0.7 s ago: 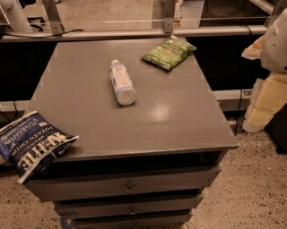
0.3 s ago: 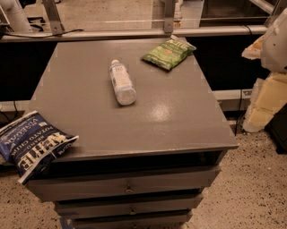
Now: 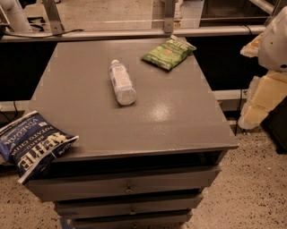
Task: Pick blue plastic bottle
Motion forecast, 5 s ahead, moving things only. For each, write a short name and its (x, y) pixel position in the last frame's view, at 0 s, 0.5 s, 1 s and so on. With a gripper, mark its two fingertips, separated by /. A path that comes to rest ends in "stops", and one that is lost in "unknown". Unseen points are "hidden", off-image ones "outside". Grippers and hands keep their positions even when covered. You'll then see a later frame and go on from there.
clear plastic bottle with blue label: (122, 83) (122, 83) (122, 83) (122, 83) (122, 83) (122, 83) (122, 83) (122, 83) (123, 84) (126, 84) (132, 74)
robot gripper: (242, 126)/(241, 53) (202, 102)/(216, 45) (170, 86)/(192, 44) (142, 77)/(173, 47) (118, 70)/(159, 51) (96, 65)/(147, 56) (85, 72)/(139, 64) (86, 85)/(135, 74) (99, 89)/(135, 79) (112, 90)/(137, 80) (119, 80)/(143, 70)

